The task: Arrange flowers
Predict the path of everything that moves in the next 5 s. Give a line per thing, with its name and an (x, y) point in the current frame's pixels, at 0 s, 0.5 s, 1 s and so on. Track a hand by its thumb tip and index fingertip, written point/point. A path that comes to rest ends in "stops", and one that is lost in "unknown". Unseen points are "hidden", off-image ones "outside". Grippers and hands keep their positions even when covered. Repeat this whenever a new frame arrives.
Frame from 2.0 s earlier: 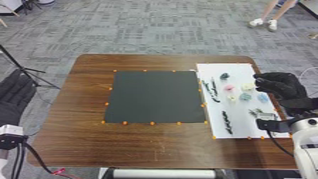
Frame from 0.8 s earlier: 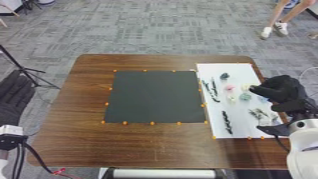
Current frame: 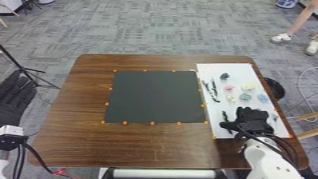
slim green leafy sprig: (227, 122) (227, 122) (227, 122) hidden hidden (224, 123) (223, 117) (222, 111) hidden hidden hidden
left robot hand: (0, 85)/(18, 71) (0, 85)/(18, 71) (0, 85)/(20, 71) (0, 85)/(23, 70) (0, 84)/(23, 69) (0, 84)/(22, 69) (0, 85)/(17, 71) (0, 88)/(13, 74) (0, 91)/(12, 77) (0, 92)/(14, 79) (0, 90)/(19, 76)
right robot hand: (220, 124)/(238, 109) (223, 125)/(238, 110) (223, 125)/(236, 109) (219, 124)/(226, 108) (218, 123)/(225, 110) (219, 122)/(225, 111) (219, 115)/(225, 106) (212, 107)/(218, 98) (180, 100)/(185, 90) (151, 97)/(156, 86) (137, 101)/(140, 90)

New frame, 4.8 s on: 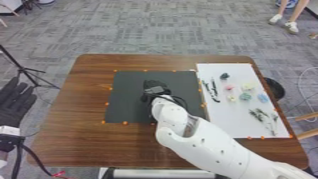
left robot hand: (0, 91)/(17, 77) (0, 88)/(22, 75) (0, 87)/(24, 74) (0, 88)/(19, 74) (0, 87)/(16, 74) (0, 88)/(12, 75) (0, 88)/(15, 74) (0, 88)/(19, 74) (0, 88)/(21, 74) (12, 83)/(33, 70) (24, 79)/(45, 66)
right robot hand: (142, 99)/(146, 88) (129, 103)/(132, 93) (127, 106)/(130, 96) (127, 106)/(130, 97) (124, 105)/(131, 93) (130, 110)/(136, 96) (127, 116)/(127, 105) (125, 115)/(125, 105) (122, 116)/(123, 104) (148, 101)/(154, 87) (174, 85)/(185, 70)

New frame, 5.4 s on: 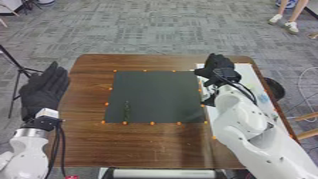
branching green leafy sprig: (264, 120) hidden (264, 120) (264, 120) (265, 120) (264, 120) (258, 109) (226, 93) (190, 90) (162, 93) (152, 102)
left robot hand: (34, 75)/(55, 62) (27, 70)/(50, 56) (30, 65)/(52, 52) (27, 64)/(50, 50) (24, 64)/(47, 50) (23, 65)/(47, 51) (19, 67)/(43, 54) (14, 72)/(38, 58) (14, 74)/(38, 61) (17, 74)/(41, 62) (16, 73)/(40, 60)
right robot hand: (194, 72)/(210, 56) (251, 88)/(267, 73) (267, 104)/(282, 91) (266, 114)/(281, 101) (264, 120)/(277, 109) (268, 122)/(275, 114) (265, 111)/(270, 106) (233, 94)/(239, 88) (195, 89)/(201, 82) (164, 91)/(170, 83) (155, 99)/(160, 92)

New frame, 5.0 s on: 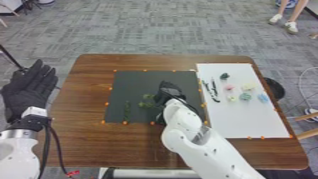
branching green leafy sprig: (152, 102) (150, 105) (149, 107) (149, 108) (150, 108) stops
left robot hand: (16, 73)/(40, 60) (12, 74)/(35, 61) (8, 75)/(31, 61) (5, 76)/(28, 62) (3, 76)/(27, 63) (3, 77)/(27, 63) (1, 80)/(23, 65) (0, 83)/(20, 67) (0, 84)/(21, 69) (0, 84)/(22, 69) (1, 84)/(24, 70)
right robot hand: (155, 99)/(160, 92) (150, 101)/(158, 94) (149, 104)/(157, 97) (151, 108)/(158, 101) (150, 112)/(155, 104) (149, 113)/(153, 103) (163, 101)/(171, 87) (188, 85)/(200, 71) (205, 86)/(219, 70) (203, 88)/(211, 74) (203, 90)/(208, 76)

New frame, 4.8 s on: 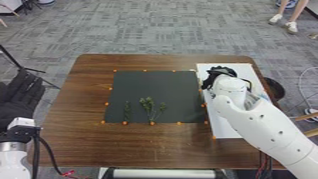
dark green forked stem: (211, 90) (211, 90) hidden hidden (207, 89) (200, 94) (189, 102) (182, 107) (181, 108) (180, 110) (179, 111)
right robot hand: (202, 88)/(208, 74) (204, 92)/(208, 79) (206, 92)/(208, 79) (208, 92)/(209, 80) (204, 89)/(208, 79) (195, 92)/(200, 83) (184, 99)/(188, 91) (177, 104)/(180, 96) (176, 106)/(180, 98) (175, 108)/(179, 99) (175, 108)/(181, 97)

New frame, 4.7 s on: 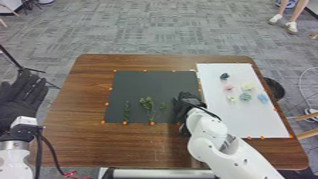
small pale yellow flower: (232, 99) (232, 99) (232, 99) (232, 99) (232, 99) (232, 99) hidden hidden hidden hidden (158, 80)
left robot hand: (5, 83)/(27, 70) (3, 84)/(25, 70) (1, 86)/(24, 71) (0, 87)/(21, 70) (0, 86)/(19, 71) (0, 86)/(17, 71) (0, 86)/(19, 71) (0, 86)/(19, 72) (0, 86)/(17, 72) (0, 88)/(12, 74) (0, 92)/(12, 79)
right robot hand: (174, 109)/(178, 100) (176, 107)/(183, 96) (177, 105)/(188, 92) (187, 89)/(200, 75) (207, 89)/(218, 75) (227, 92)/(236, 78) (226, 100)/(234, 88) (228, 101)/(233, 92) (227, 96)/(232, 89) (205, 85)/(210, 77) (159, 81)/(161, 71)

